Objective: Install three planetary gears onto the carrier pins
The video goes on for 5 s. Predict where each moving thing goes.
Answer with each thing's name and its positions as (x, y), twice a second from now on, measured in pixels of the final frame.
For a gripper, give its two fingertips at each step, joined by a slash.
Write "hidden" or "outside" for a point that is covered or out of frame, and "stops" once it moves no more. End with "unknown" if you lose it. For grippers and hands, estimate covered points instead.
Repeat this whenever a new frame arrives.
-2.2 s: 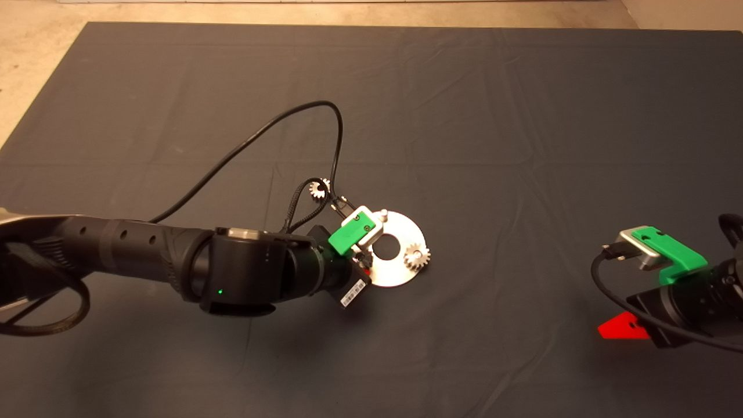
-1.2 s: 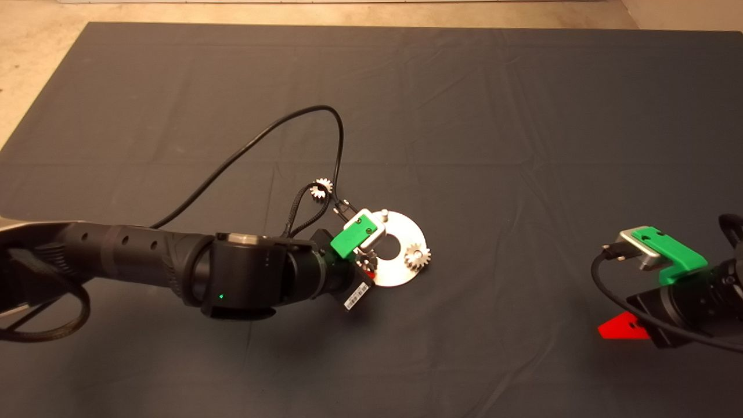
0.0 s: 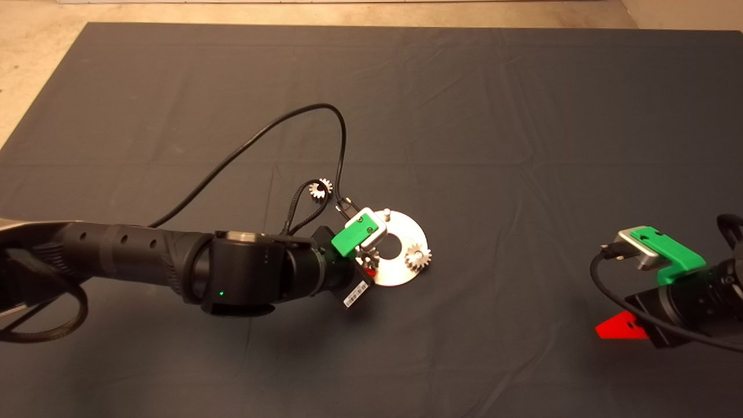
small silver gear: (367, 259) (366, 258) (365, 258) (363, 256) (352, 250) (353, 250) (356, 251) (360, 253) stops
robot's left gripper: (359, 259)/(367, 268) (356, 259)/(364, 268) (356, 258)/(364, 267) (354, 257)/(362, 265) (342, 248)/(350, 257) (343, 249)/(351, 257) (349, 250)/(357, 259) (350, 252)/(358, 260) (356, 255)/(365, 263) (357, 253)/(366, 261) (353, 250)/(361, 258)

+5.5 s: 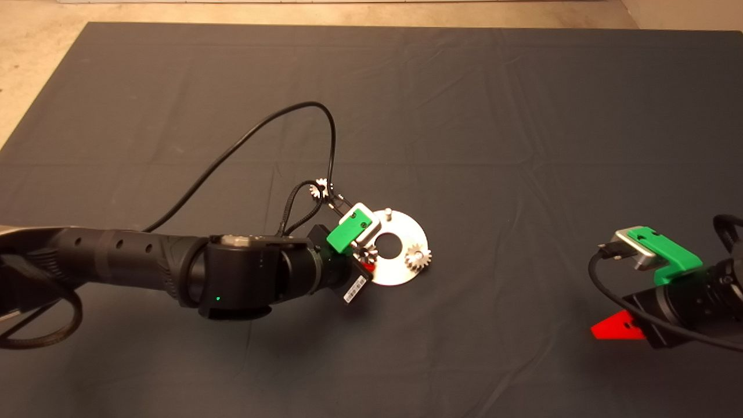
small silver gear: (366, 253) (364, 253) (362, 253) (361, 253) (361, 254) (361, 255) (360, 260) (357, 269) stops
robot's left gripper: (357, 254)/(365, 262) (358, 254)/(366, 262) (353, 254)/(361, 262) (353, 254)/(361, 262) (353, 255)/(361, 263) (353, 258)/(361, 267) (353, 260)/(360, 269) (349, 268)/(357, 279) (346, 267)/(357, 282) (339, 264)/(356, 285) (285, 251)/(308, 277)

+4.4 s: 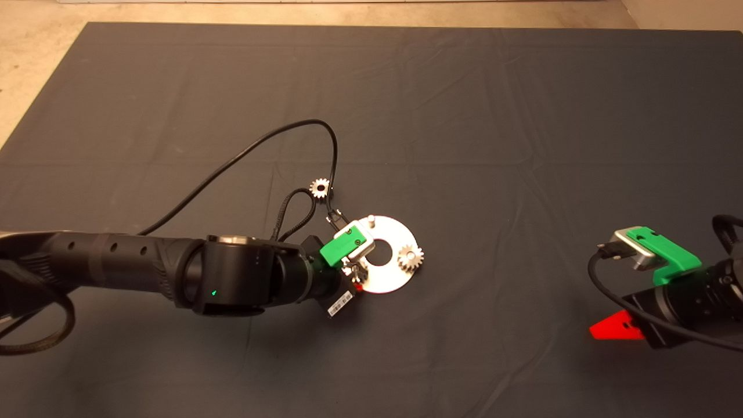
robot's left gripper: (341, 265)/(357, 285) (300, 253)/(321, 279) (258, 245)/(282, 271) (262, 229)/(285, 251) (263, 214)/(285, 235) (286, 201)/(308, 221) (299, 188)/(319, 207) (305, 186)/(325, 205) (310, 183)/(330, 202) (313, 186)/(328, 202) (315, 188)/(327, 200)
robot's right gripper: (597, 331)/(634, 321) (597, 331)/(633, 321) (588, 332)/(622, 322) (586, 332)/(620, 323) (581, 334)/(614, 323) stops

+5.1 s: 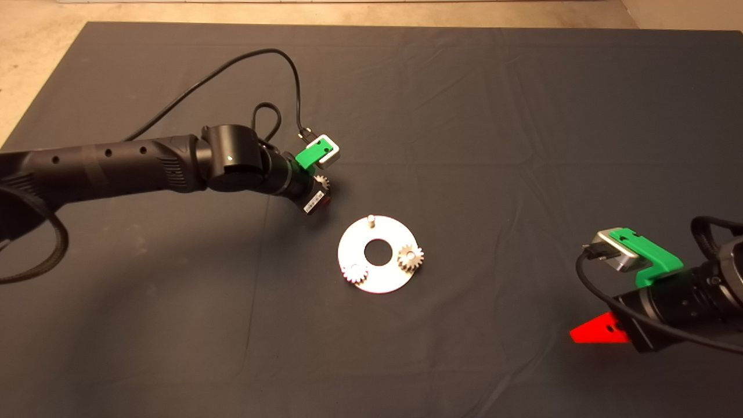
small silver gear: (318, 183) (317, 182) (317, 190) (323, 198) (334, 205) (345, 211) (349, 214) (352, 211) (361, 201) (369, 201) (372, 201)
robot's left gripper: (312, 185)/(324, 196) (312, 185)/(322, 195) (312, 188)/(320, 196) (321, 199)/(327, 206) (335, 210)/(341, 218) (348, 218)/(354, 226) (347, 219)/(353, 227) (349, 218)/(355, 226) (357, 207)/(364, 214) (363, 206)/(370, 213) (366, 206)/(373, 213)

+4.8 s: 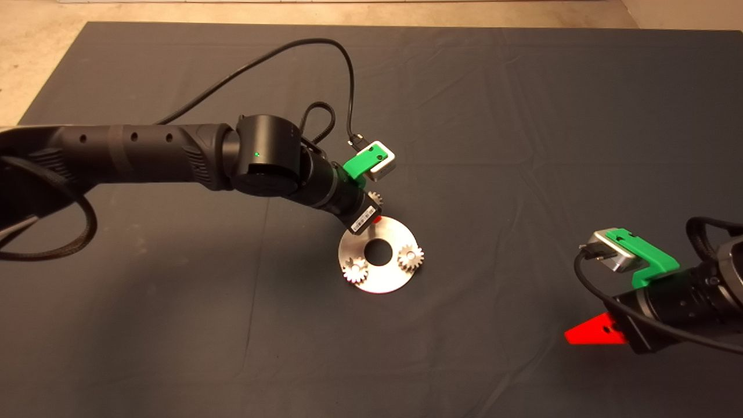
small silver gear: (371, 201) (373, 202) (374, 207) (376, 213) (378, 217) (378, 217) (373, 215) (371, 215) stops
robot's left gripper: (366, 206)/(373, 213) (367, 207)/(374, 214) (367, 211)/(374, 218) (370, 215)/(377, 223) (374, 221)/(381, 228) (374, 220)/(381, 227) (369, 218)/(376, 226) (365, 217)/(371, 224) stops

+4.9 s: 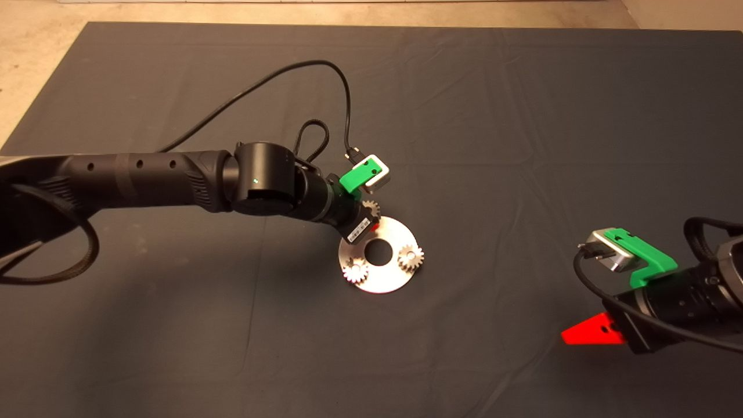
robot's left gripper: (364, 213)/(370, 220) (366, 211)/(372, 218) (366, 210)/(373, 217) (367, 211)/(373, 219) (364, 216)/(370, 225) (364, 216)/(370, 224) (364, 215)/(370, 226) (362, 214)/(371, 227) (361, 212)/(373, 229) (306, 228)/(325, 246) (212, 288)/(243, 308)
robot's right gripper: (569, 335)/(600, 325) (569, 335)/(600, 325) (568, 335)/(599, 325) (567, 335)/(598, 325) (566, 335)/(596, 325) (566, 335)/(596, 325) (566, 335)/(596, 325) (566, 335)/(597, 325) (566, 335)/(597, 325) (565, 331)/(595, 321) (539, 284)/(572, 264)

